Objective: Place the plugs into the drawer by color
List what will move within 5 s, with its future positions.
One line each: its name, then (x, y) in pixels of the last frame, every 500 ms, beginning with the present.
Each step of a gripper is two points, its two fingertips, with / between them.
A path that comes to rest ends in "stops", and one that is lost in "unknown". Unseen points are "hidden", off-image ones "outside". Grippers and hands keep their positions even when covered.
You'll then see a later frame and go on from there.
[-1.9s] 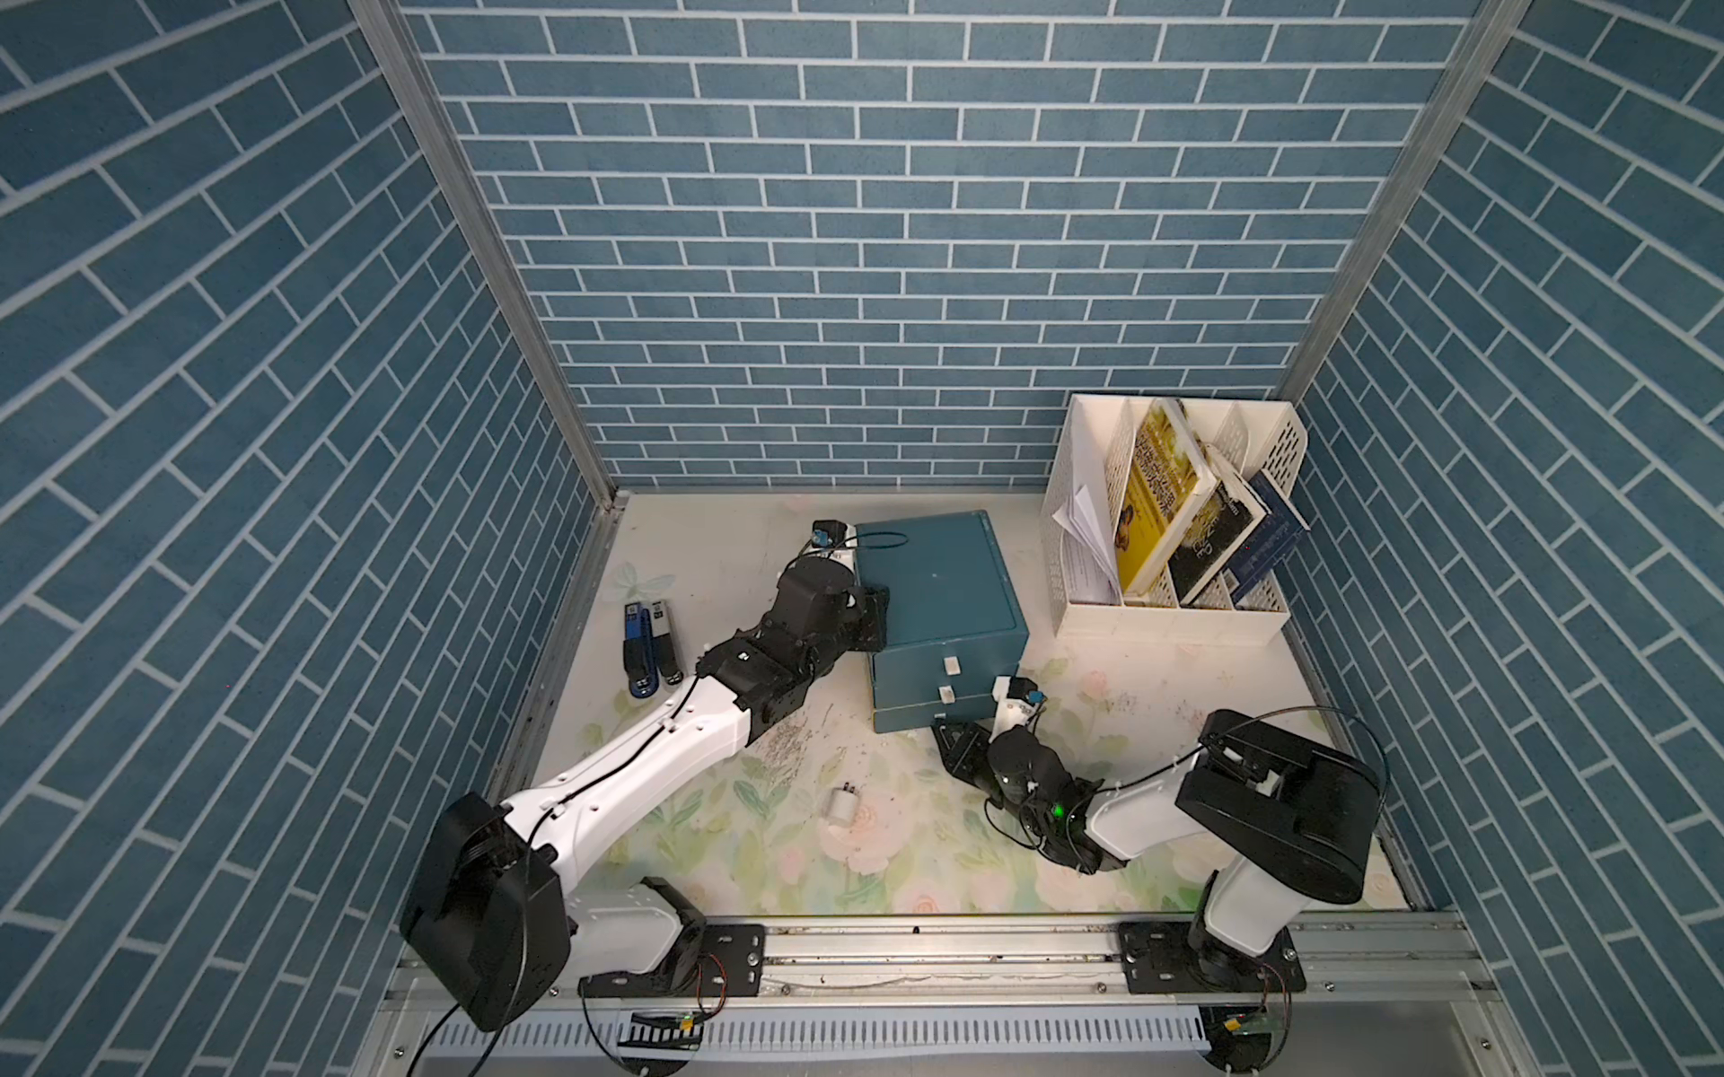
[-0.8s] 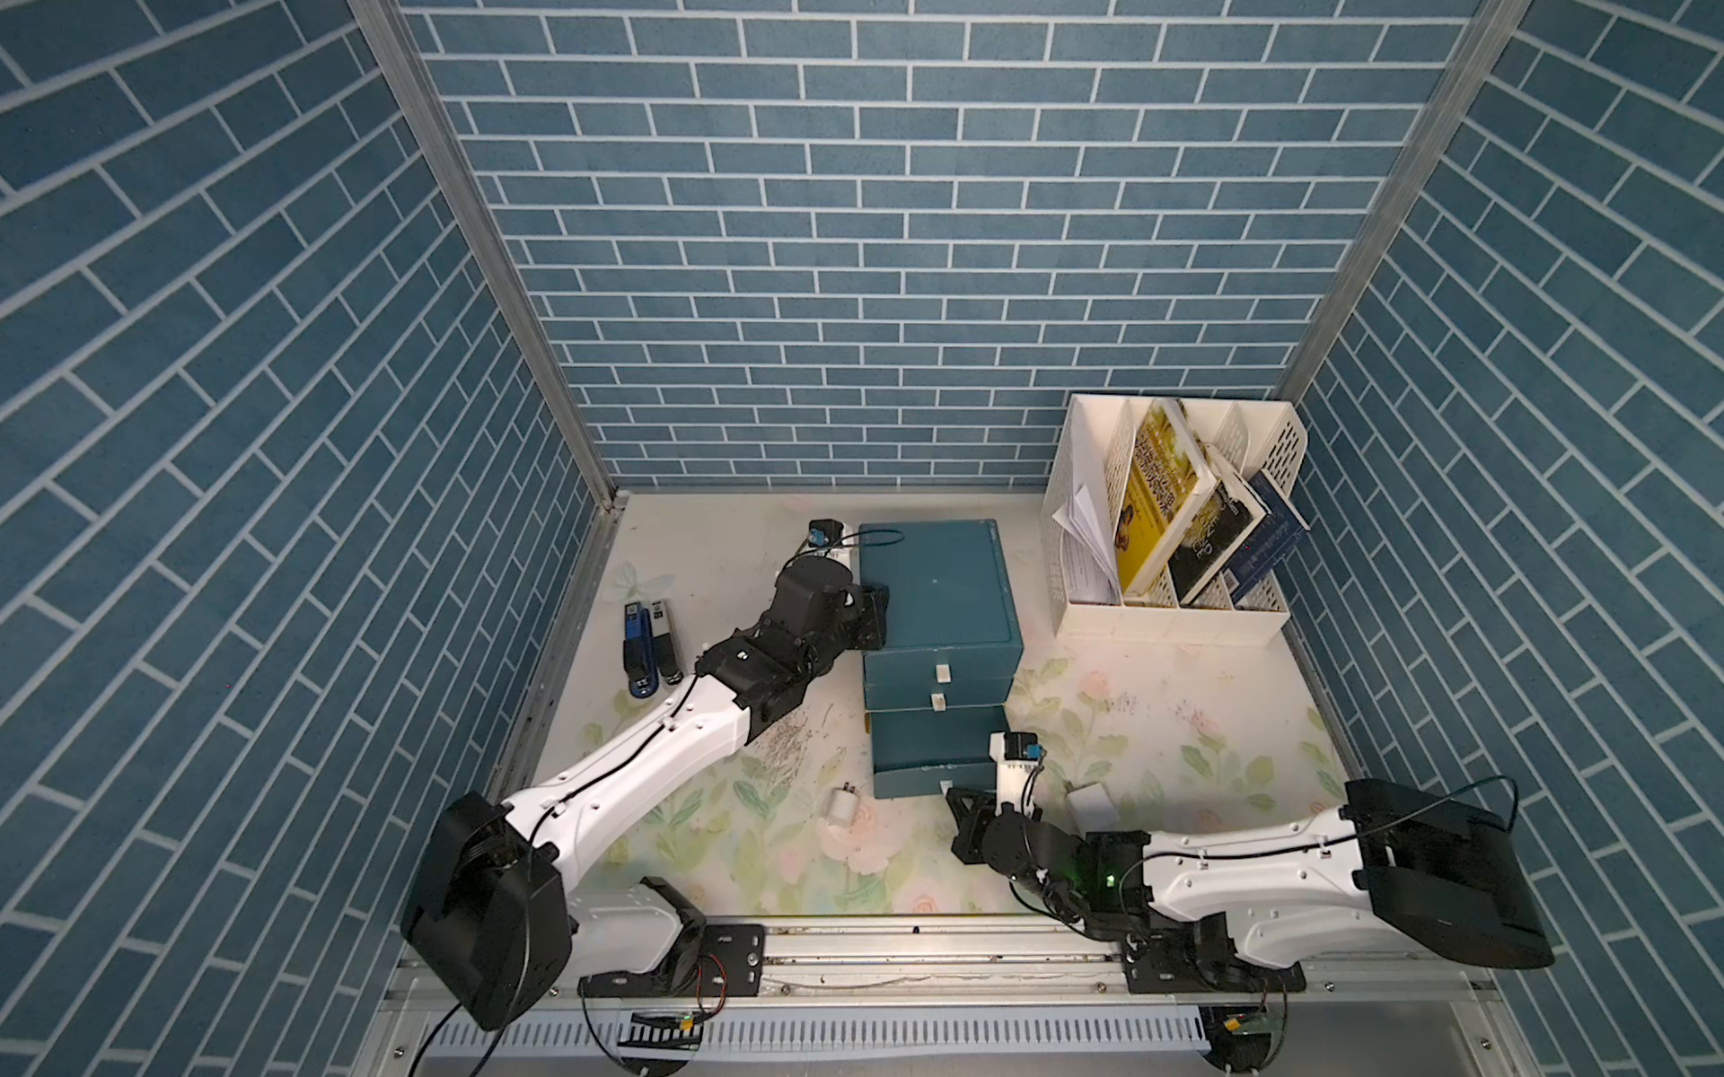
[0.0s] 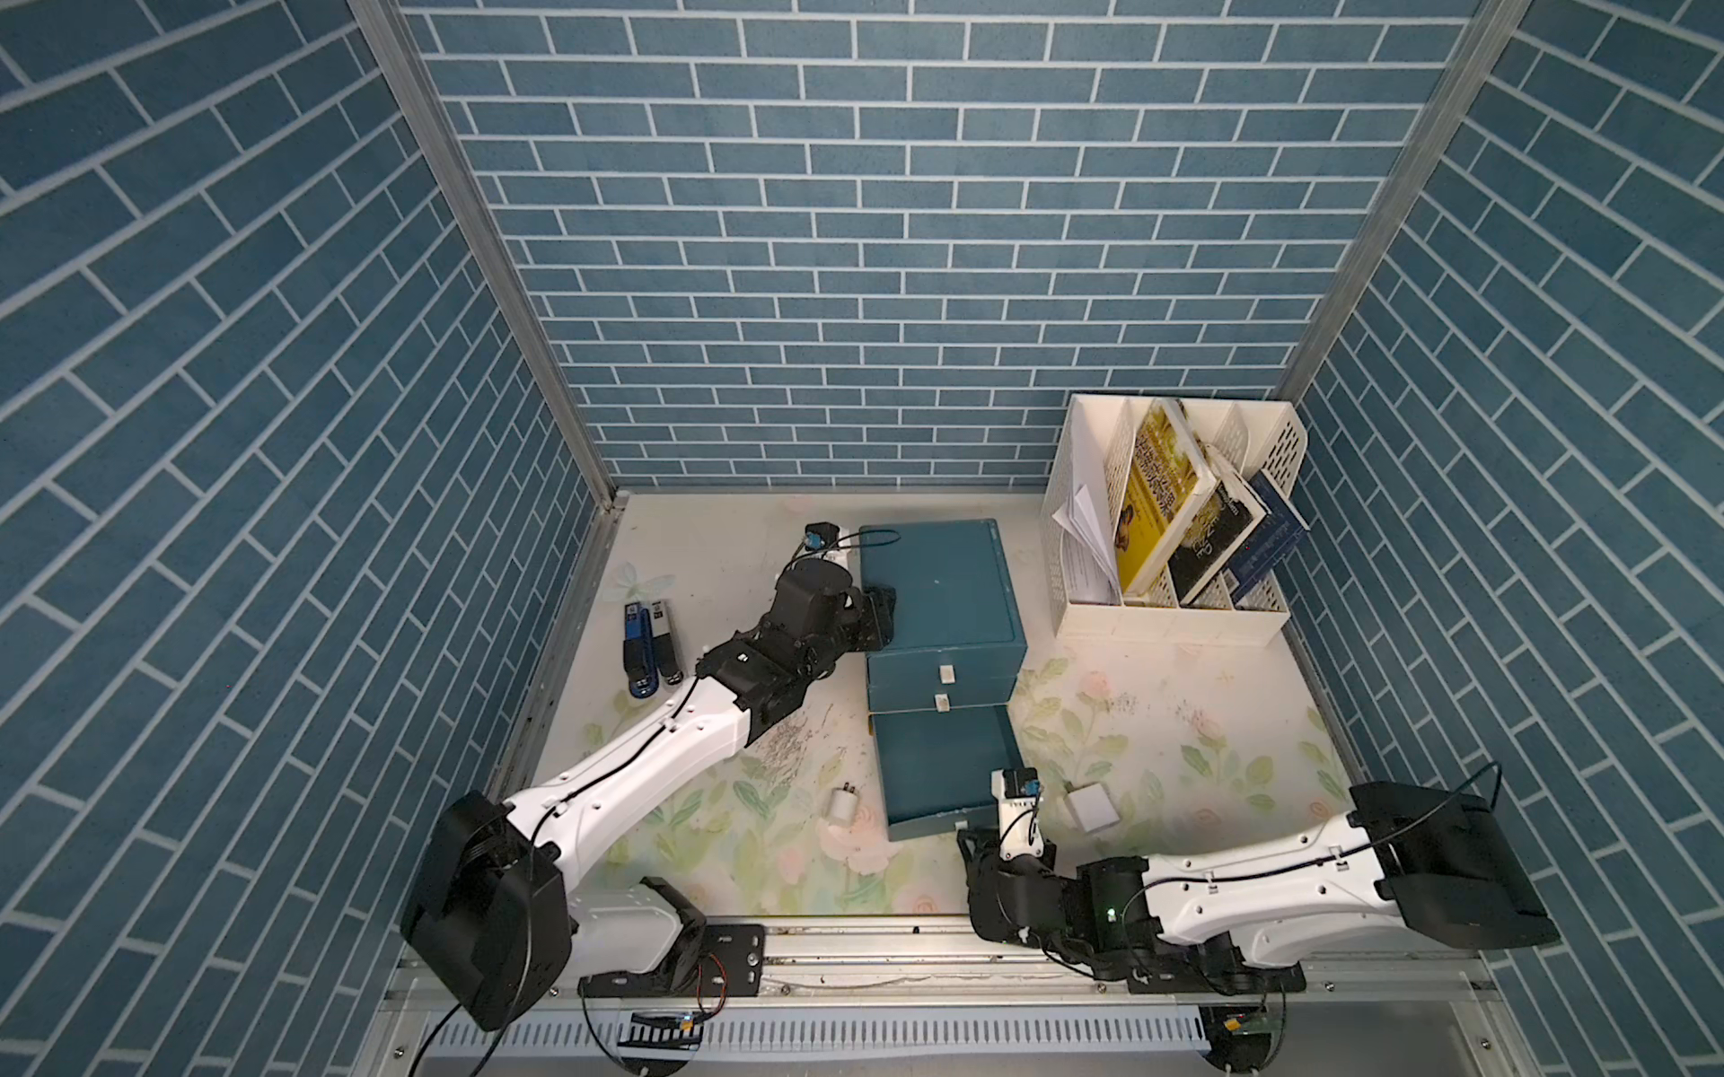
square white plug: (1091, 805) hidden (1091, 810) hidden hidden hidden hidden (978, 775) stops
robot's left gripper: (857, 598)/(894, 595) (834, 593)/(882, 590) (773, 634)/(830, 628) (771, 708)/(824, 699) (777, 722)/(828, 712) (785, 705)/(833, 696) (781, 705)/(830, 696) (783, 724)/(830, 713) (803, 758)/(854, 749) (809, 760)/(863, 755) (812, 783)/(862, 780)
robot's right gripper: (958, 837)/(974, 836) (1013, 753)/(1082, 769) (1072, 787)/(1131, 804) (1053, 804)/(1106, 814) (1063, 808)/(1101, 813) (977, 745)/(1015, 741) (952, 749)/(1001, 741) (961, 709)/(1034, 706) (1002, 677)/(1076, 686) (1023, 676)/(1095, 689) (1042, 701)/(1113, 714)

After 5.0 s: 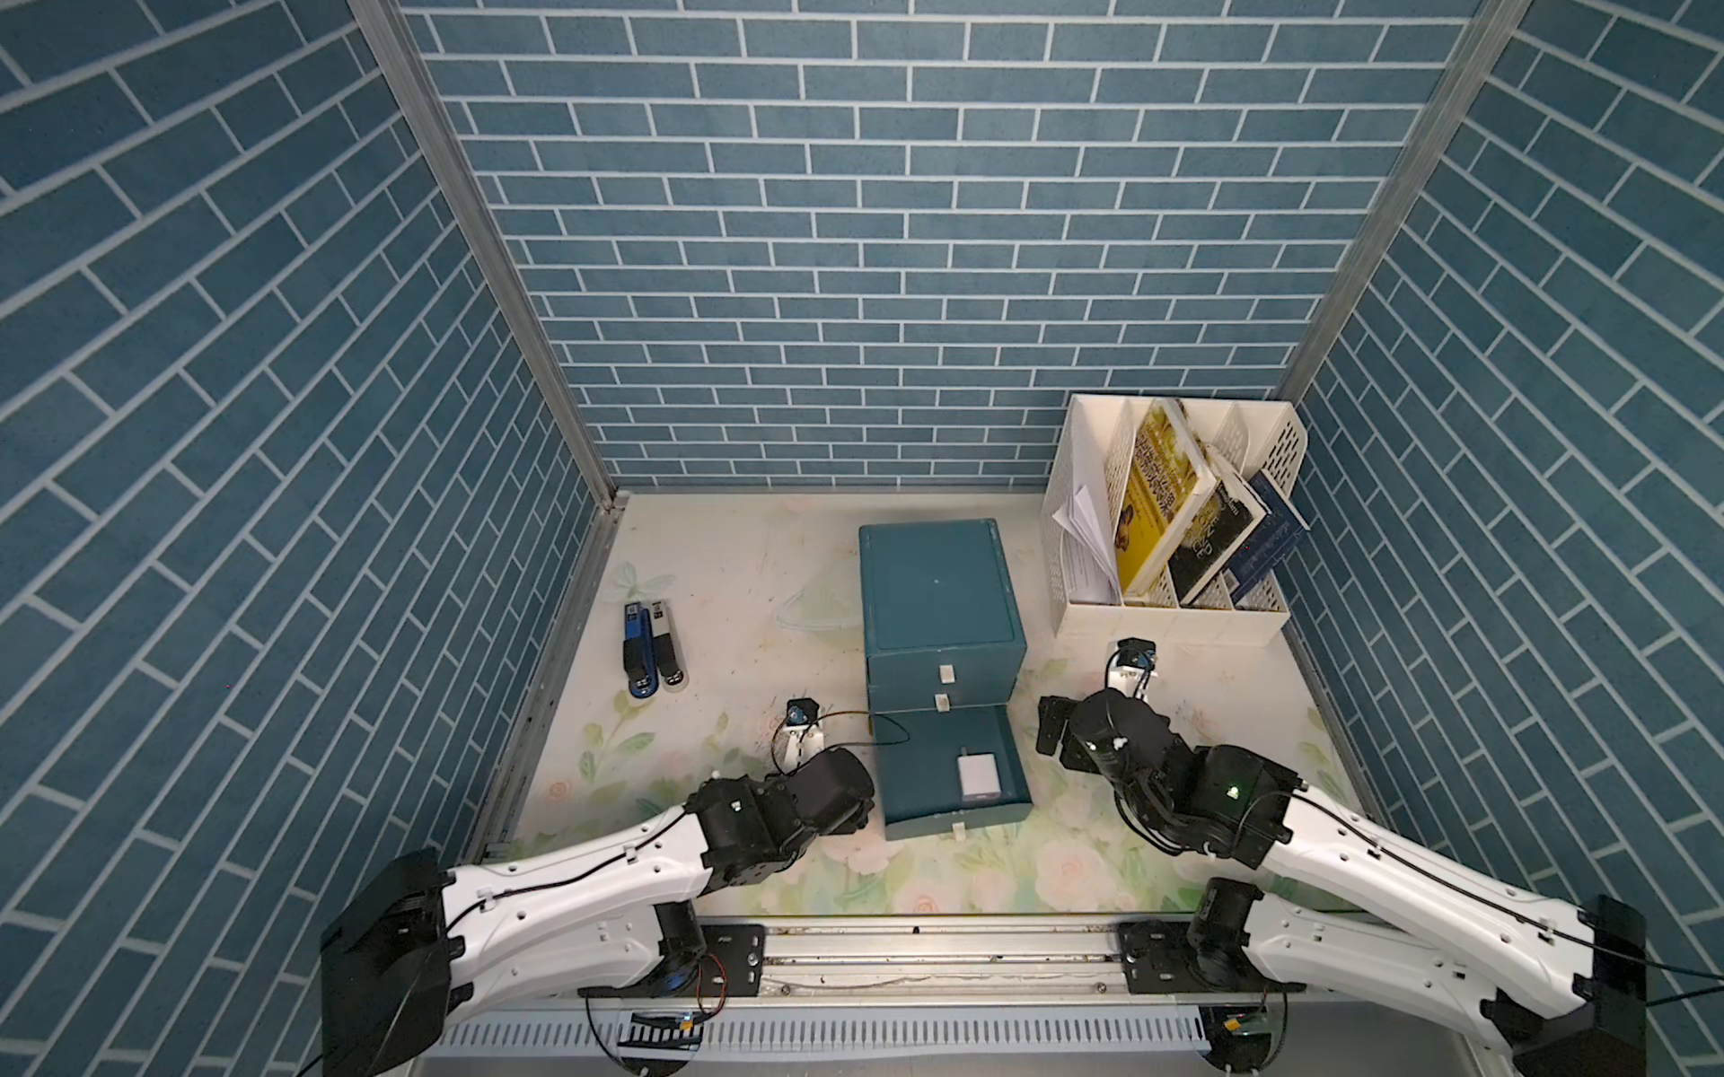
robot's left gripper: (812, 783)/(862, 780) (821, 802)/(859, 802) (822, 804)/(848, 804) (863, 732)/(891, 734) (902, 753)/(929, 760) (897, 758)/(924, 764) (886, 749)/(935, 759) (859, 595)/(919, 596) (849, 588)/(894, 588) stops
robot's right gripper: (1042, 701)/(1113, 714) (1050, 696)/(1120, 712) (1059, 704)/(1124, 722) (1060, 711)/(1123, 728) (1072, 721)/(1130, 740) (1067, 725)/(1125, 743) (1055, 723)/(1113, 738) (999, 771)/(1052, 761) (946, 866)/(999, 836) (942, 851)/(979, 839) (921, 803)/(953, 796)

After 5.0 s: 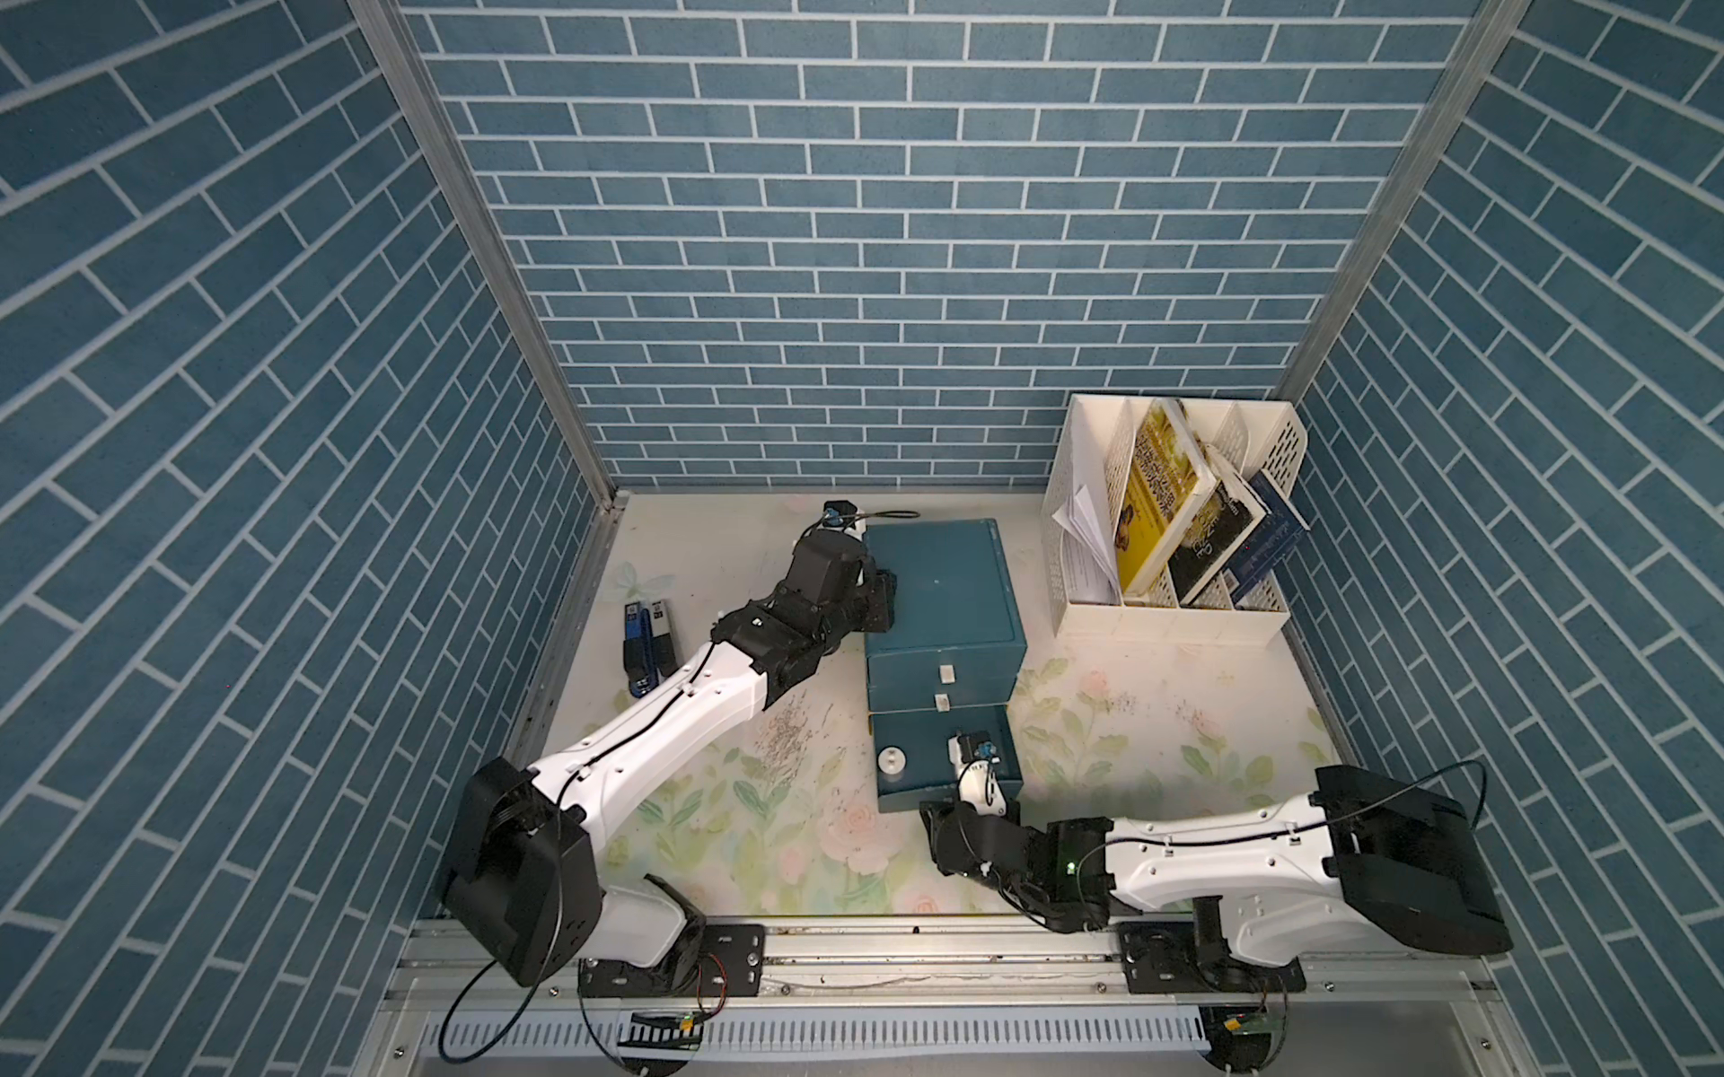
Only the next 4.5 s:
teal drawer: (945, 757) (941, 738) (937, 720) stops
robot's left gripper: (861, 581)/(894, 582) (862, 582)/(893, 582) (862, 582)/(893, 584) (862, 582)/(893, 584) (848, 584)/(889, 587) (707, 528)/(791, 512) (608, 664)/(672, 634) (627, 645)/(694, 619) (646, 642)/(714, 625) (646, 640)/(714, 624)
robot's right gripper: (921, 807)/(953, 799) (894, 776)/(934, 764) (883, 745)/(935, 728) (871, 740)/(924, 720) (905, 723)/(968, 703) (1104, 667)/(1184, 686) (1254, 701)/(1321, 754) (1183, 634)/(1254, 654) (1141, 634)/(1211, 640) (1139, 632)/(1209, 636)

